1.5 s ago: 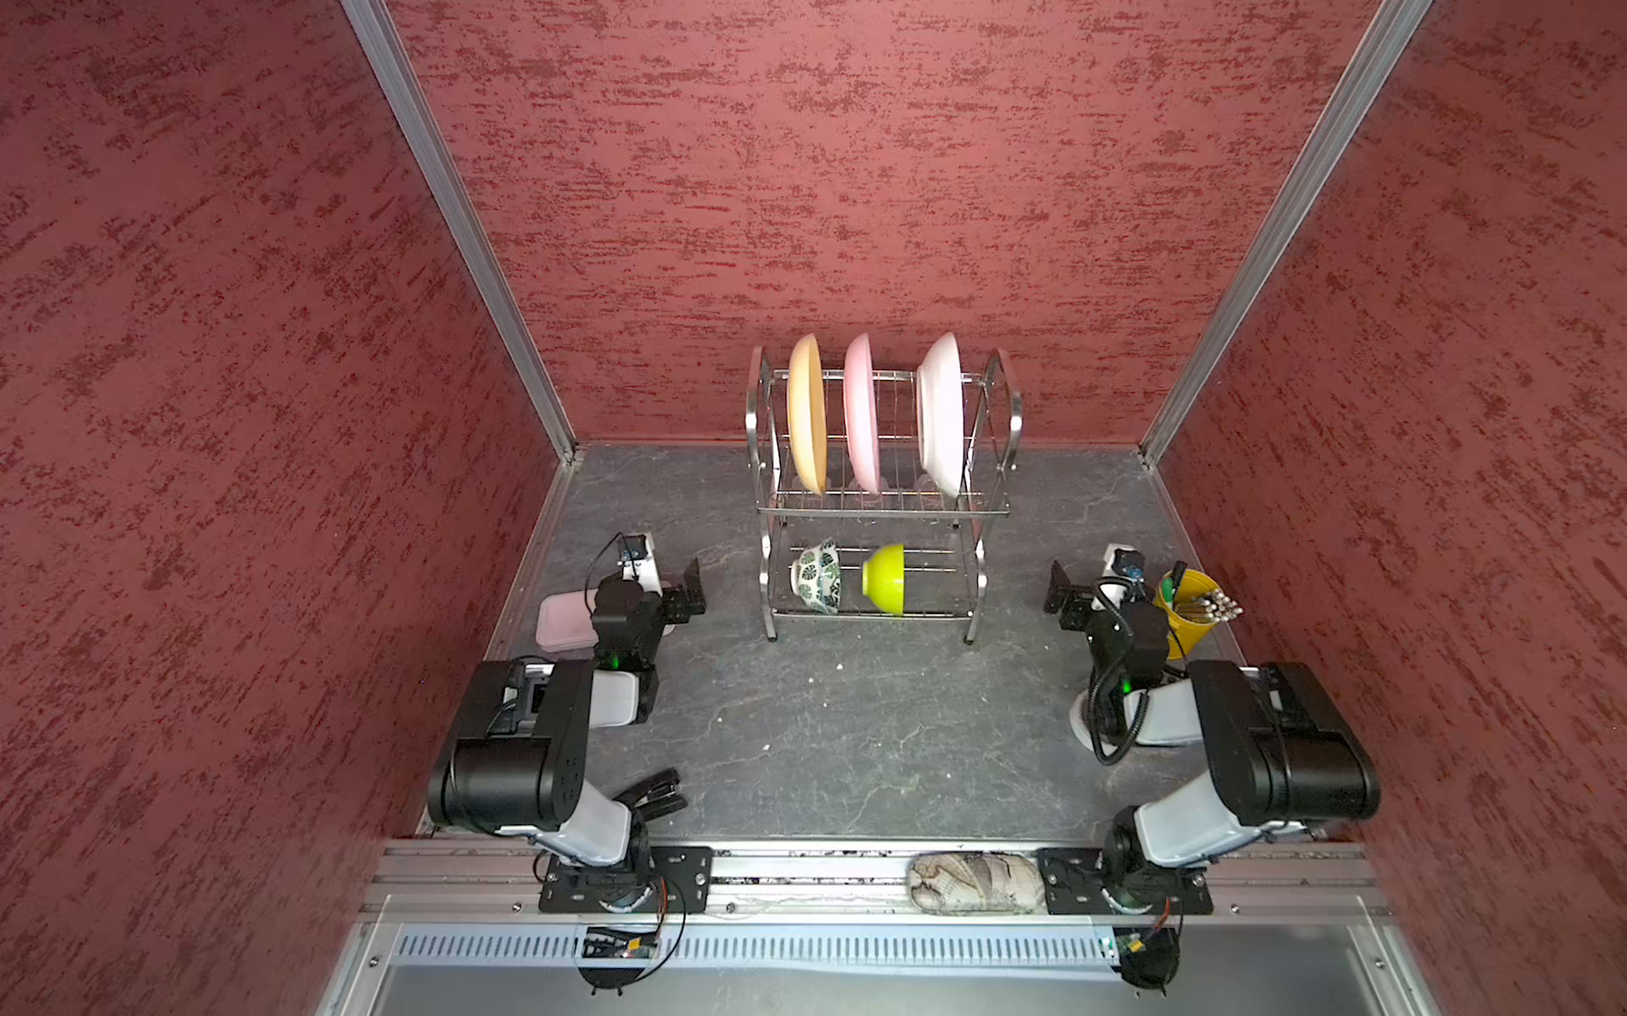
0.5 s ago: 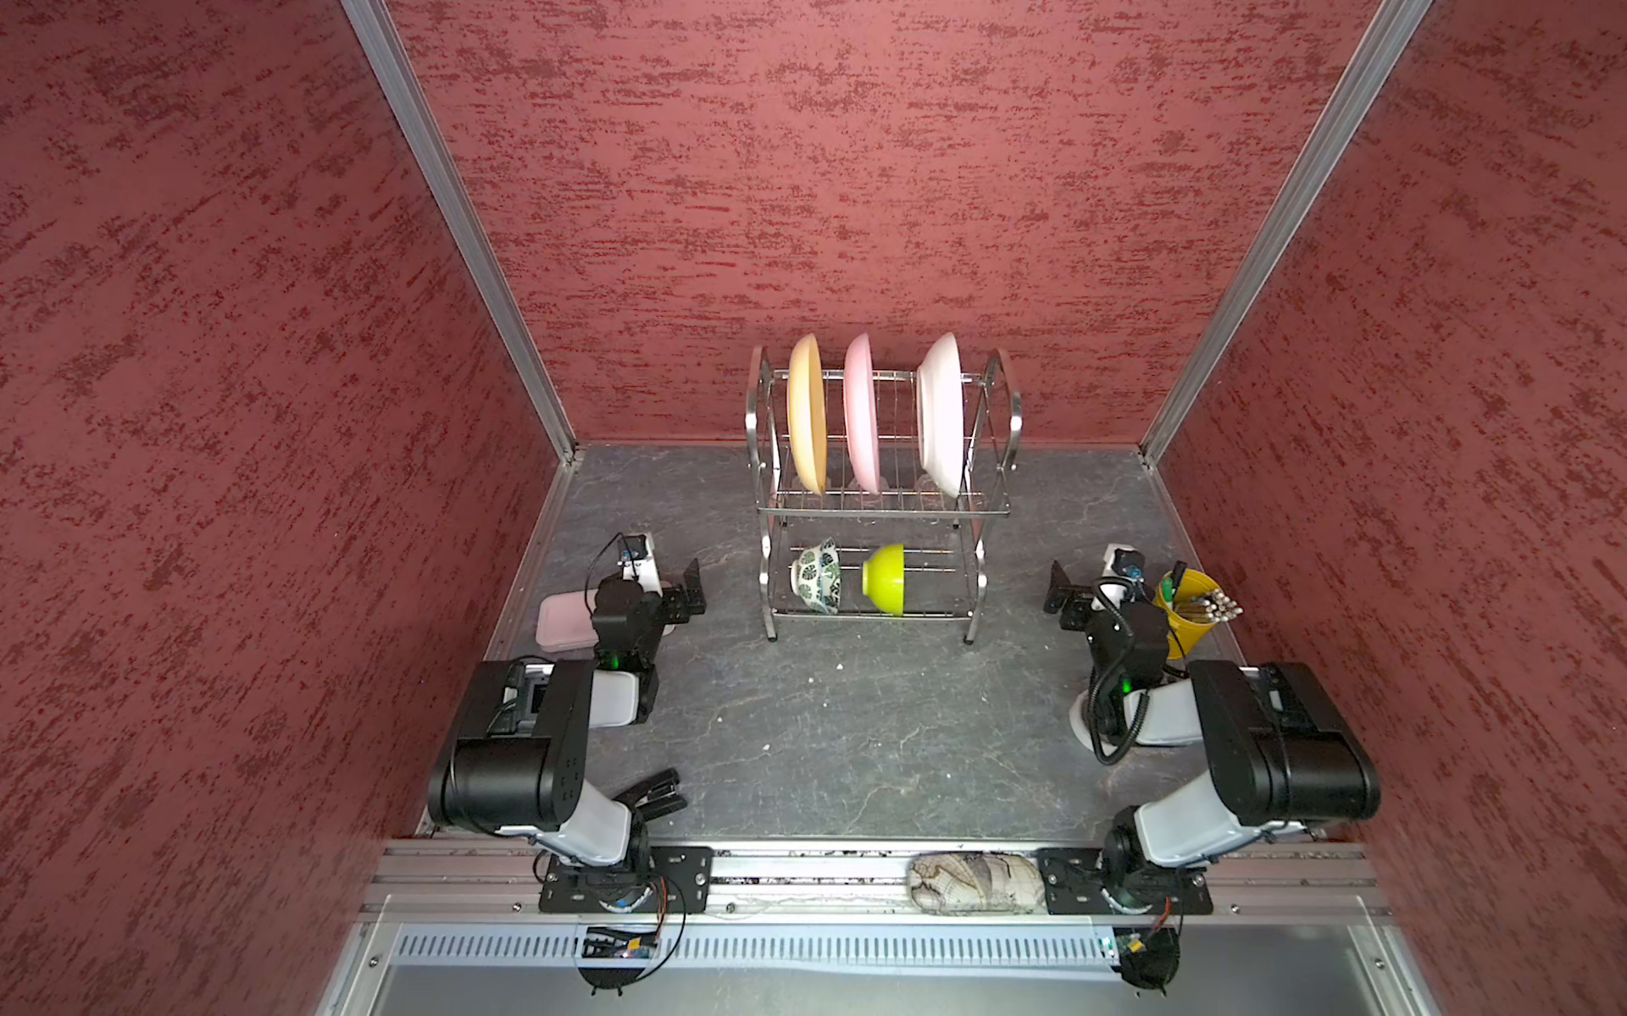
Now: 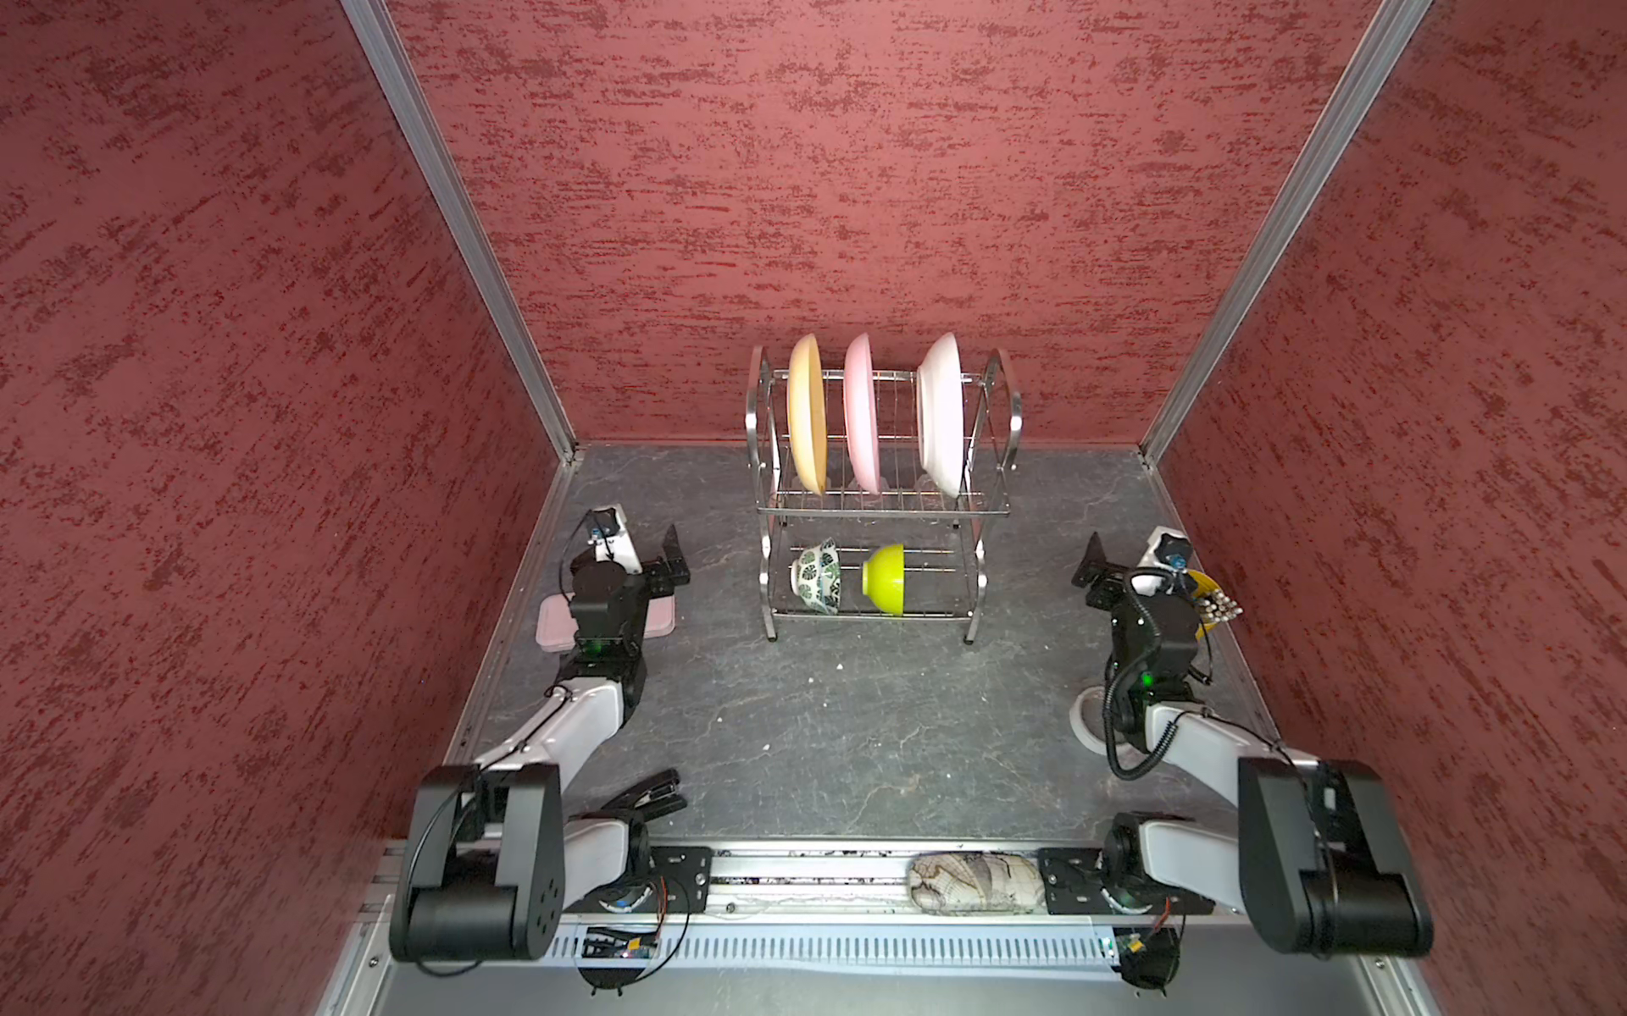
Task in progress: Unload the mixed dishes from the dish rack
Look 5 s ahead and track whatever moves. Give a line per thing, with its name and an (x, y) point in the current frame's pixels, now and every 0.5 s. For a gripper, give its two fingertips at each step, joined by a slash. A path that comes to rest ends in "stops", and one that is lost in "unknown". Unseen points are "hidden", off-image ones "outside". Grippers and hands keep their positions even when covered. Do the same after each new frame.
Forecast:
robot's left gripper: (609, 541)/(673, 531) (560, 525)/(618, 485) (601, 489)/(654, 454) (667, 446)/(722, 430) (694, 420)/(744, 407) (708, 420)/(746, 411) (732, 425)/(766, 419) (752, 428)/(769, 426) stops
robot's right gripper: (1095, 536)/(1159, 554) (1120, 490)/(1183, 518) (1116, 449)/(1133, 453) (1080, 397)/(1097, 398) (968, 375)/(984, 372) (932, 384)/(947, 381) (931, 389)/(947, 386) (924, 394)/(939, 392) (951, 389)/(974, 385) (973, 385)/(1016, 382) (940, 390)/(965, 387)

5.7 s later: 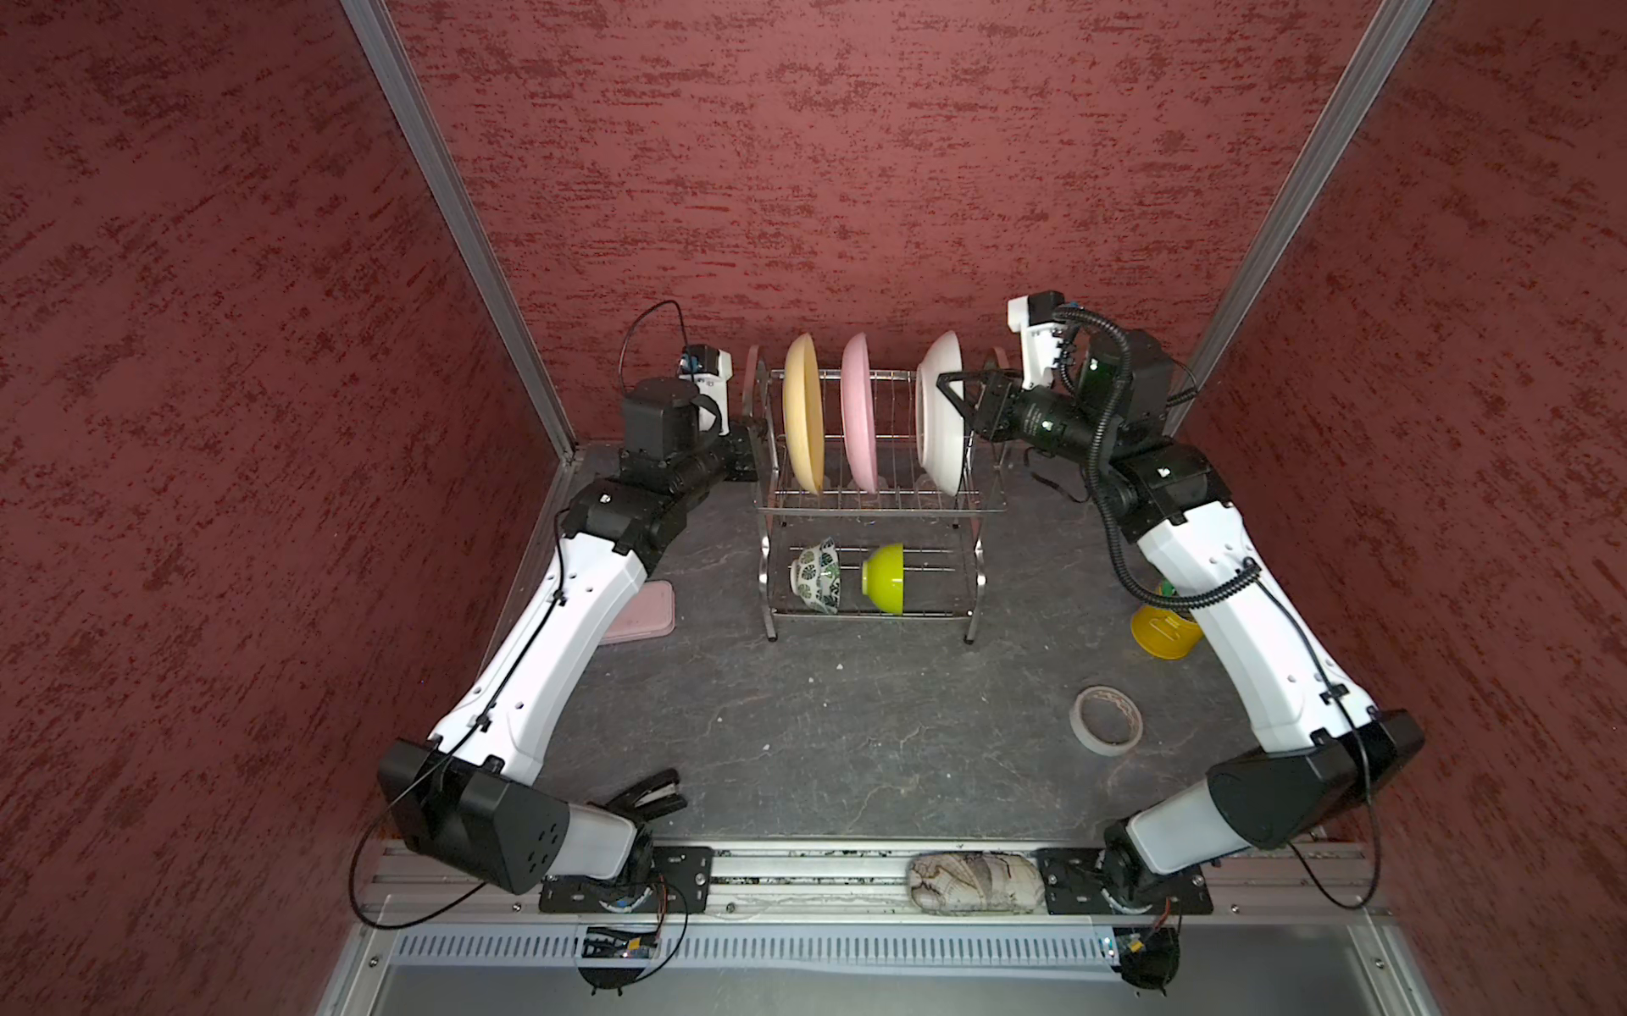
white plate with black patterned face: (941, 414) (938, 403) (936, 401) (936, 401) (936, 397) (926, 389) (924, 395) (942, 419) (962, 447) (978, 487) (991, 538)
robot's right gripper: (943, 379)/(953, 379) (942, 386)/(944, 386) (942, 385)/(944, 386) (942, 385)/(944, 386) (942, 374)/(944, 374) (942, 357)/(943, 358) (940, 373)/(941, 373) (970, 403)/(971, 402) (983, 442)/(984, 441) (1000, 469)/(1001, 468) (1006, 519)/(1007, 518)

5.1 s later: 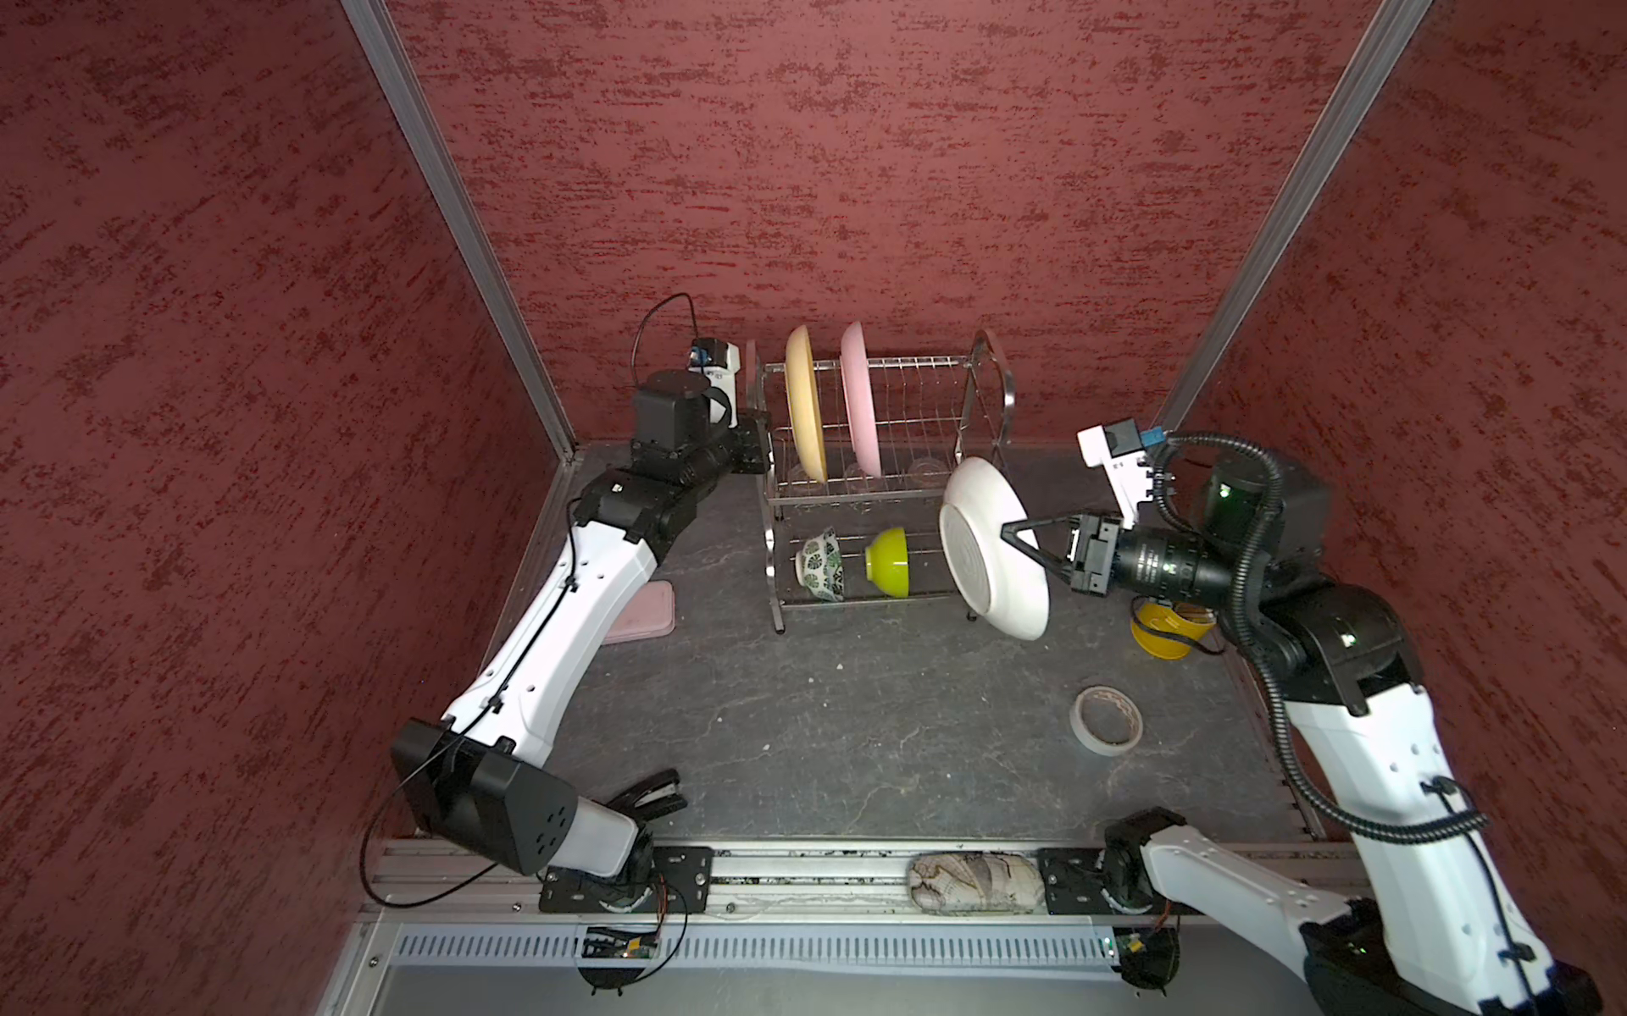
white plate with black patterned face: (994, 549) (998, 599) (989, 633) (973, 654) (956, 676) (925, 669) (907, 667) stops
robot's right gripper: (1003, 530)/(1005, 529) (990, 571)/(992, 571) (979, 614)/(982, 614) (942, 653)/(945, 653) (894, 678)/(896, 676) (869, 687)/(871, 685) (852, 687)/(855, 685) (839, 689)/(843, 686) (835, 689)/(838, 686) (835, 690)/(839, 687) (839, 701)/(844, 697)

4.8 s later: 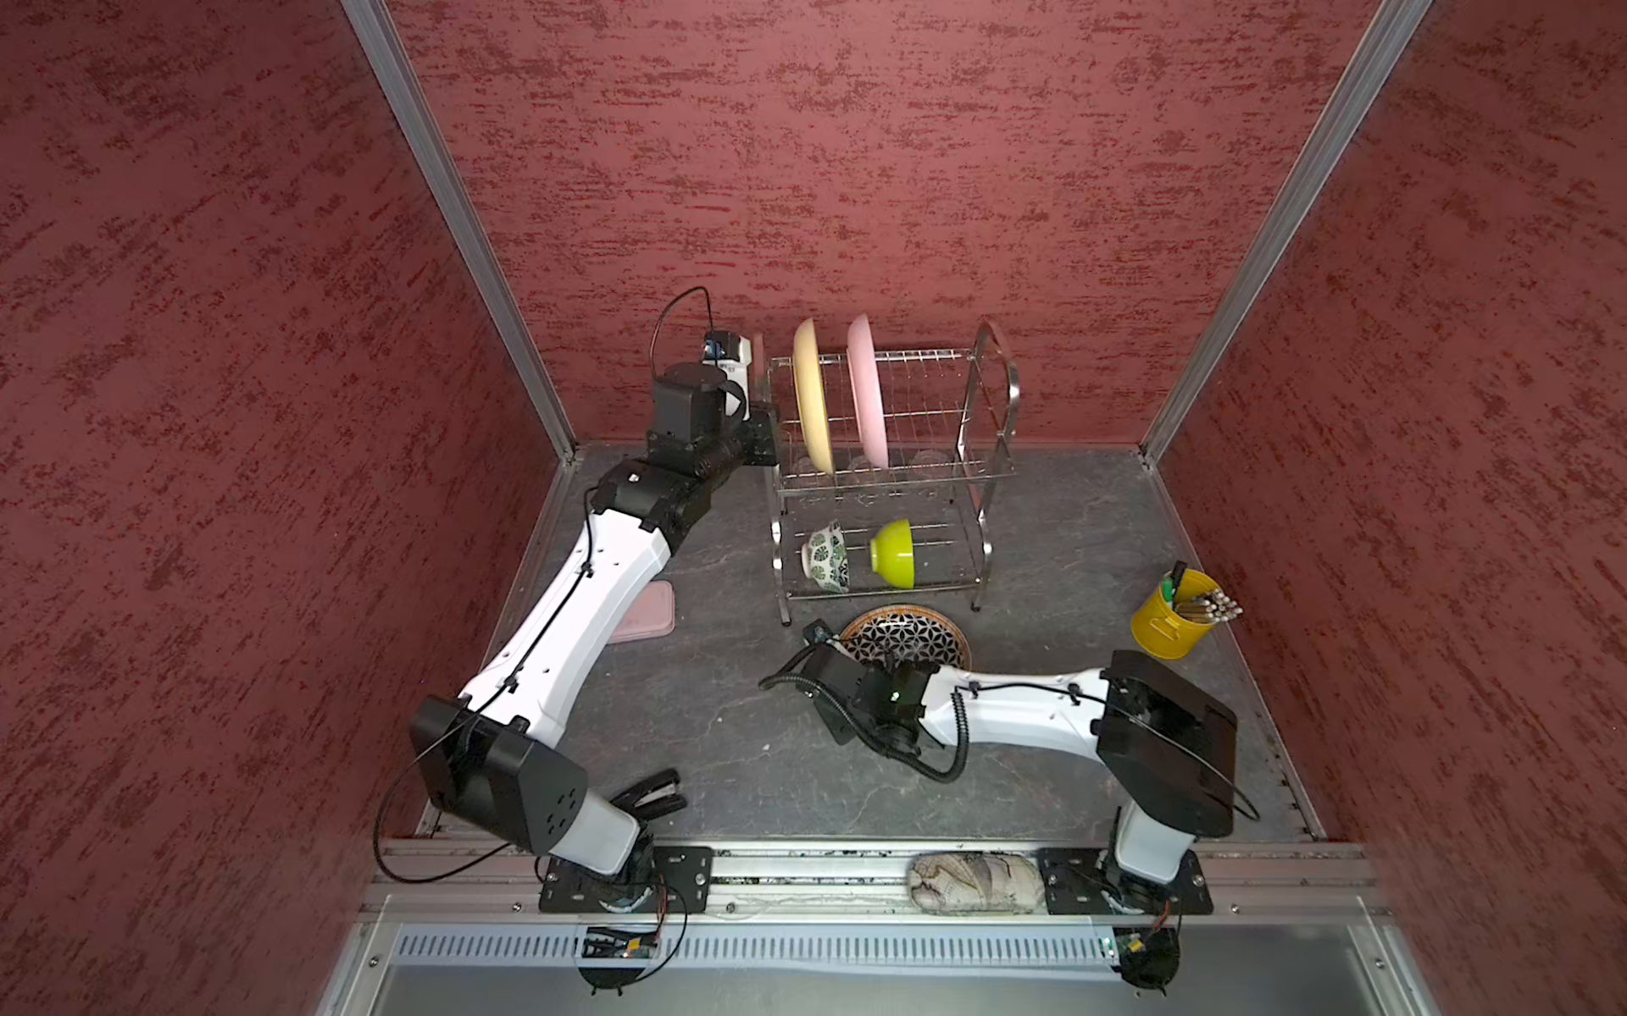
white plate with black patterned face: (905, 665) (901, 663) (899, 664) (897, 665) (895, 663) (897, 663) (900, 663) (901, 666) (895, 683) (887, 702) (885, 705)
robot's right gripper: (838, 695)/(842, 692) (839, 701)/(843, 697) (830, 710)/(856, 692) (858, 642)/(890, 623) (862, 700)/(885, 679) (859, 728)/(872, 711) (862, 722)/(872, 710) (862, 718)/(866, 714) (849, 742)/(852, 738) (837, 764)/(838, 762) (841, 646)/(858, 629)

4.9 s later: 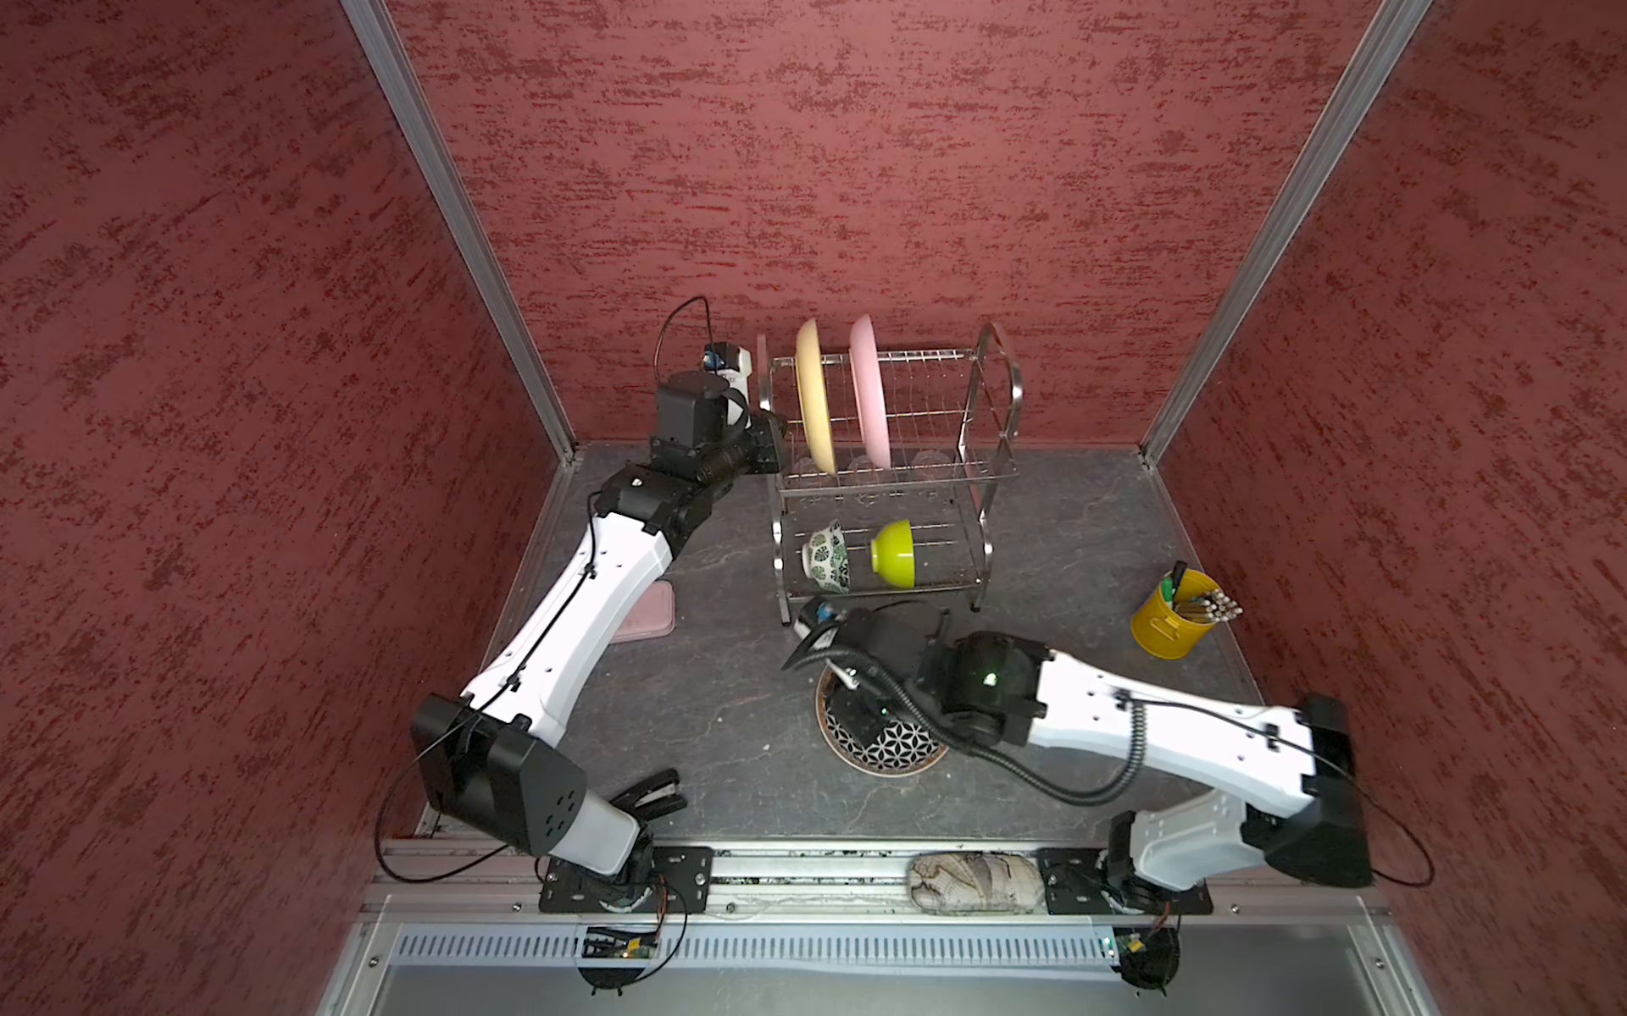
pink plate: (867, 391) (867, 391) (867, 391) (867, 391) (868, 391) (873, 389) (878, 380) (909, 367) (974, 417) (974, 498) (958, 590)
robot's right gripper: (826, 696)/(837, 683) (917, 491)/(940, 478) (896, 396)/(915, 388) (881, 371)/(898, 365) (868, 385)/(883, 381) (869, 383)/(876, 382) (869, 378)/(874, 377) (895, 349)/(898, 348) (989, 435)/(991, 433) (975, 543)/(977, 542) (928, 609)/(930, 607)

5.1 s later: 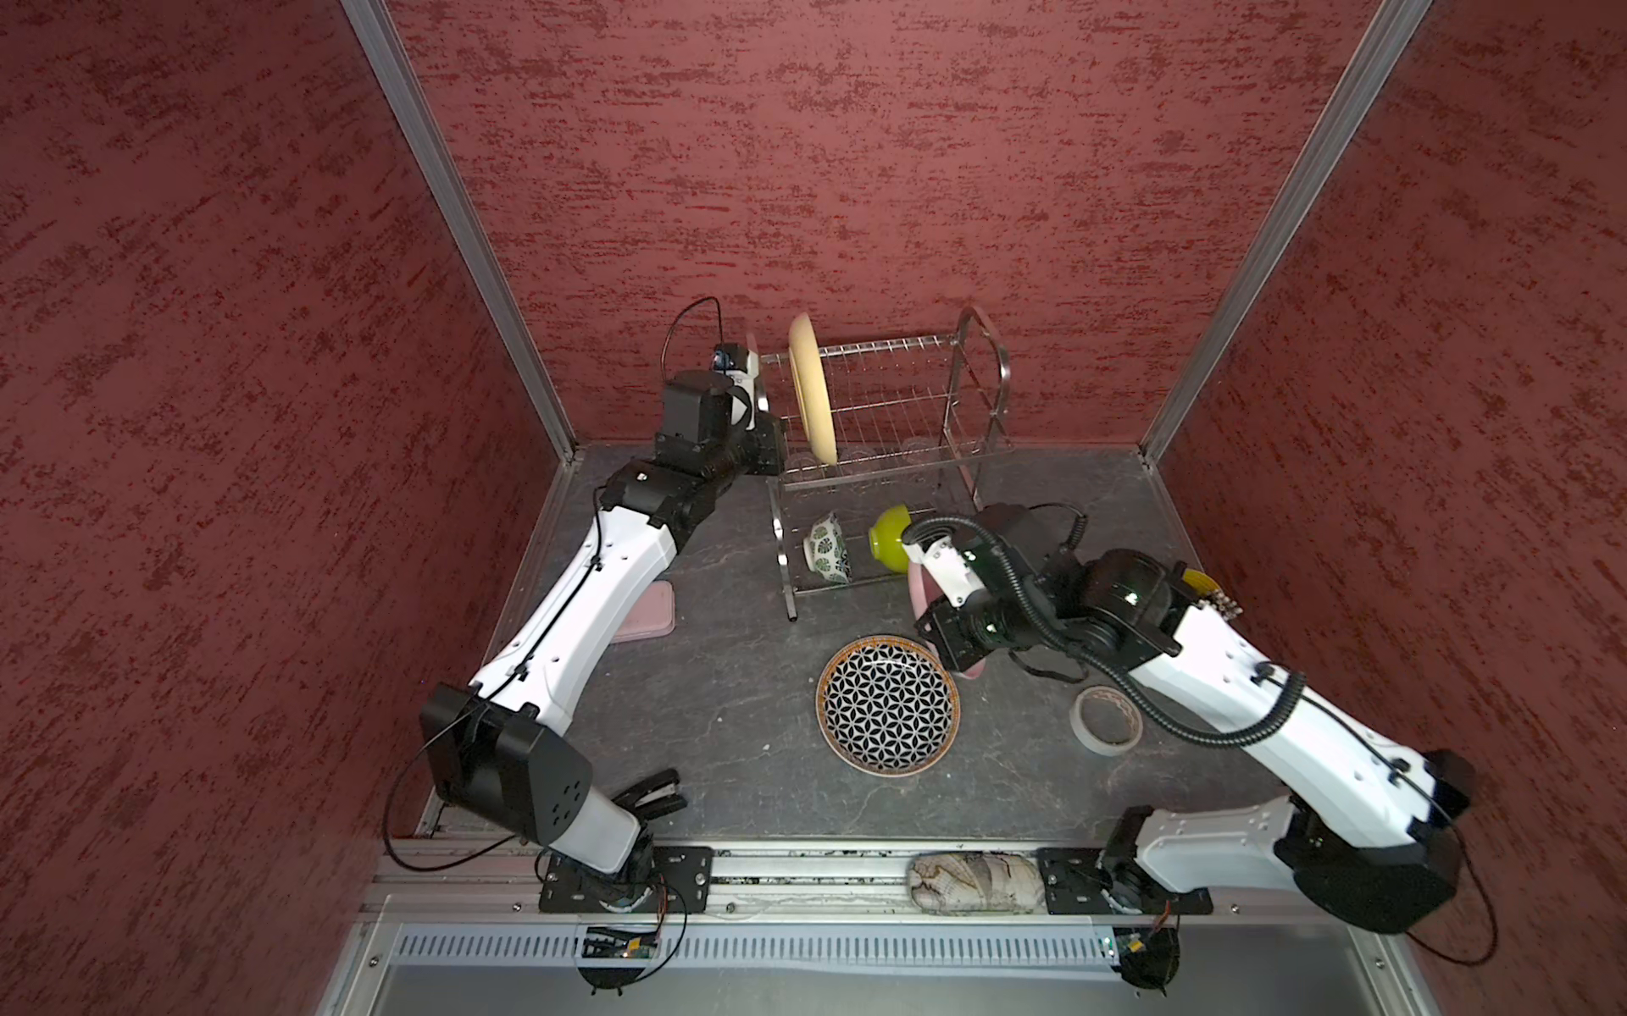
pink plate: (946, 615) (936, 671) (918, 686) (905, 698) (894, 708) stops
robot's right gripper: (917, 630)/(920, 628) (890, 694)/(892, 692) (872, 718)/(874, 716) (855, 741)/(856, 739) (848, 764)/(856, 752) (849, 767)/(850, 765) (840, 759)/(841, 759) (820, 638)/(822, 635) (840, 488)/(850, 480) (839, 394)/(862, 383) (818, 385)/(839, 377)

